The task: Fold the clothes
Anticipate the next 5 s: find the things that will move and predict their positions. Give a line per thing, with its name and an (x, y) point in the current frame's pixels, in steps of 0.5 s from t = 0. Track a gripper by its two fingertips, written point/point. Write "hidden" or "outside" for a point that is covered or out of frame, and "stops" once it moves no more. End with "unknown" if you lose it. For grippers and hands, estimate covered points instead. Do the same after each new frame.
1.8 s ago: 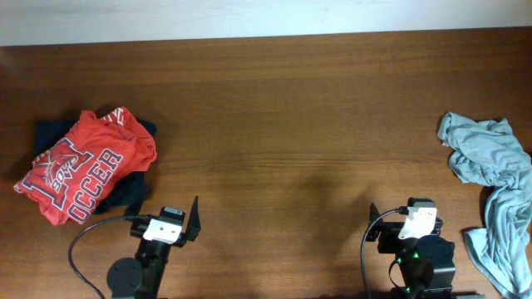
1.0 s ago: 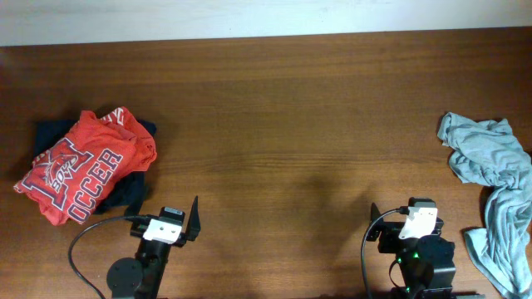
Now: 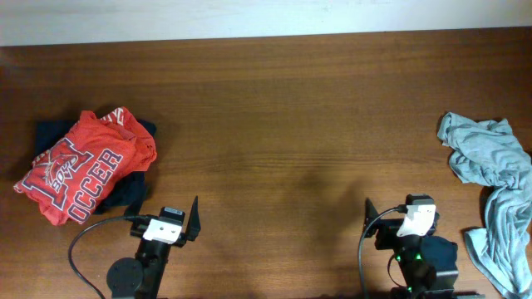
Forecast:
light blue T-shirt: (500, 183) (500, 183) (500, 183) (500, 183) (500, 183) (500, 183) (500, 183) (500, 183) (500, 183) (500, 179) (438, 167)
robot's left gripper: (147, 188)/(193, 200) (147, 188)/(193, 200) (153, 185)/(201, 201) (132, 136)/(186, 151) (155, 120)/(199, 131) (160, 123)/(202, 132) (163, 125)/(204, 134) stops
robot's right gripper: (367, 200)/(407, 197) (340, 208)/(374, 187) (345, 189)/(379, 174) (344, 147)/(381, 142) (436, 143)/(470, 174) (495, 221)/(507, 264) (516, 248)/(521, 288) (523, 255)/(528, 289) (521, 271)/(522, 279) (529, 235)/(529, 235) (408, 127)/(408, 127)

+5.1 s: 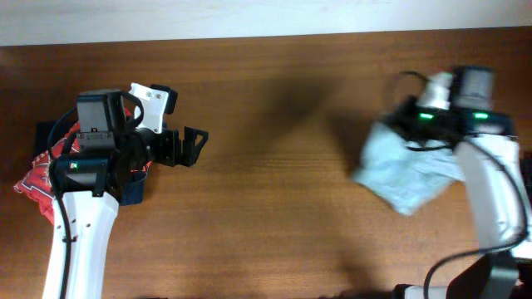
light blue T-shirt: (422, 164) (361, 139) (335, 117) (351, 100) (416, 107) (295, 105) (273, 136) (277, 148) stops
robot's left gripper: (166, 125)/(207, 135) (166, 125)/(206, 135) (168, 117)/(208, 128) (178, 116)/(215, 131) (171, 112)/(210, 127) (142, 110)/(187, 120) (137, 108)/(184, 117) (136, 108)/(183, 117) (160, 128)/(198, 134) (175, 135)/(209, 141) (199, 140)/(234, 147)
robot's right gripper: (376, 117)/(376, 117) (282, 107)/(282, 107) (331, 15)/(332, 15) (376, 14)/(376, 14) outside outside (392, 28)/(413, 31) (411, 66)/(454, 78) (366, 95)/(405, 99) (332, 146)/(364, 143) (315, 159)/(345, 154)

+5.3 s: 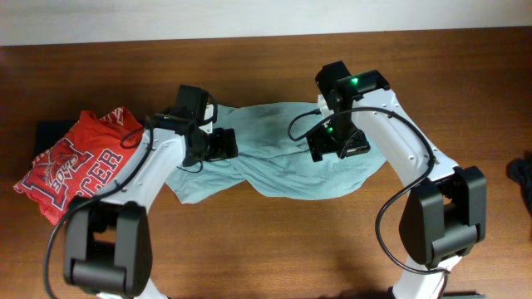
light blue T-shirt: (278, 151) (278, 151) (278, 151) (281, 147) (282, 143) (281, 141) (281, 141) (281, 141) (279, 139) (267, 131) (259, 126)
robot's left gripper: (203, 155)/(236, 148) (216, 153)/(232, 147) (215, 154)/(226, 150) (216, 140)/(216, 140) (200, 112)/(208, 110) (197, 130)/(219, 126) (210, 134)/(230, 131) (208, 121)/(223, 119) (212, 121)/(212, 121) (191, 61)/(191, 61) (188, 64)/(188, 64)
robot's right gripper: (315, 159)/(345, 154) (315, 159)/(345, 154) (315, 159)/(345, 154) (316, 159)/(345, 154) (335, 153)/(364, 153) (335, 153)/(363, 153) (334, 153)/(363, 153) (334, 153)/(363, 153) (334, 152)/(363, 152) (338, 156)/(366, 160) (325, 161)/(351, 162)

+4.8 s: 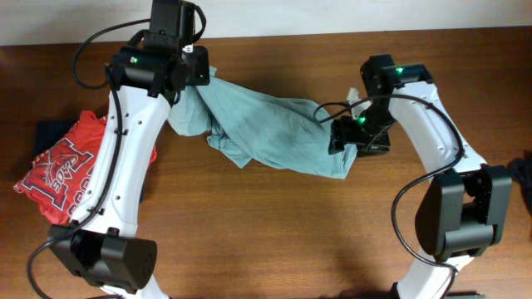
light blue T-shirt: (259, 126) (258, 126) (258, 126) (262, 135) (245, 130) (233, 159) (265, 132) (254, 146) (260, 154) (274, 148) (287, 142)
robot's left gripper: (189, 64)/(189, 64) (187, 64)/(187, 64) (187, 64)/(187, 64) (182, 63)/(182, 63) (117, 71)/(117, 71) (119, 76)/(119, 76) (144, 56)/(144, 56) (113, 58)/(113, 58) outside (193, 22)/(225, 34) (189, 33)/(224, 47)
robot's right gripper: (329, 153)/(355, 155) (325, 169)/(348, 170) (333, 175)/(339, 176) (352, 158)/(352, 158) (407, 135)/(408, 135) (417, 133)/(417, 133) (405, 134)/(405, 134) (423, 170)/(423, 170) (405, 122)/(405, 122) (404, 122)/(430, 131) (322, 153)/(344, 148)

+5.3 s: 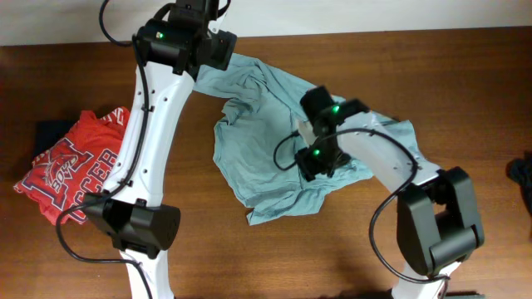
light blue T-shirt: (295, 139) (295, 139) (300, 137) (301, 136) (310, 129) (319, 130) (320, 135) stops
robot's left gripper: (187, 32)/(224, 46) (187, 34)/(223, 48) (187, 34)/(223, 48) (187, 34)/(223, 48) (187, 34)/(223, 48) (186, 39)/(222, 54) (198, 38)/(235, 55) (246, 76)/(255, 81) (250, 86)/(270, 99) (251, 85)/(251, 85) (226, 71)/(226, 71)
robot's right gripper: (303, 177)/(323, 168) (302, 186)/(318, 177) (318, 180)/(321, 179) (318, 160)/(321, 159) (381, 104)/(382, 104) (474, 49)/(495, 56) (436, 95)/(461, 103) (385, 116)/(407, 123) (370, 119)/(392, 124) stops

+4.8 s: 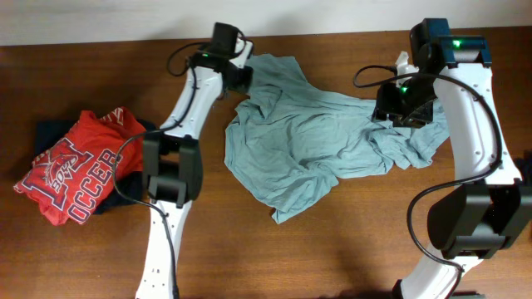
light blue T-shirt: (320, 135) (320, 135) (320, 135) (317, 130) (312, 123) (310, 122) (310, 122) (310, 122) (310, 122) (308, 125) (304, 130)
robot's left gripper: (239, 77)/(239, 77) (224, 70)/(239, 72) (242, 79)/(254, 80) (226, 69)/(226, 69) (187, 48)/(195, 49) (178, 53)/(197, 57) (138, 45)/(170, 54) (212, 144)/(234, 149) (233, 182)/(254, 184) (240, 187)/(240, 187) (178, 197)/(178, 197)
robot's right gripper: (372, 120)/(392, 124) (372, 120)/(392, 124) (372, 120)/(392, 124) (373, 120)/(392, 124) (373, 119)/(392, 123) (379, 121)/(402, 125) (408, 130)/(440, 136) (407, 139)/(458, 155) (391, 146)/(437, 160) stops

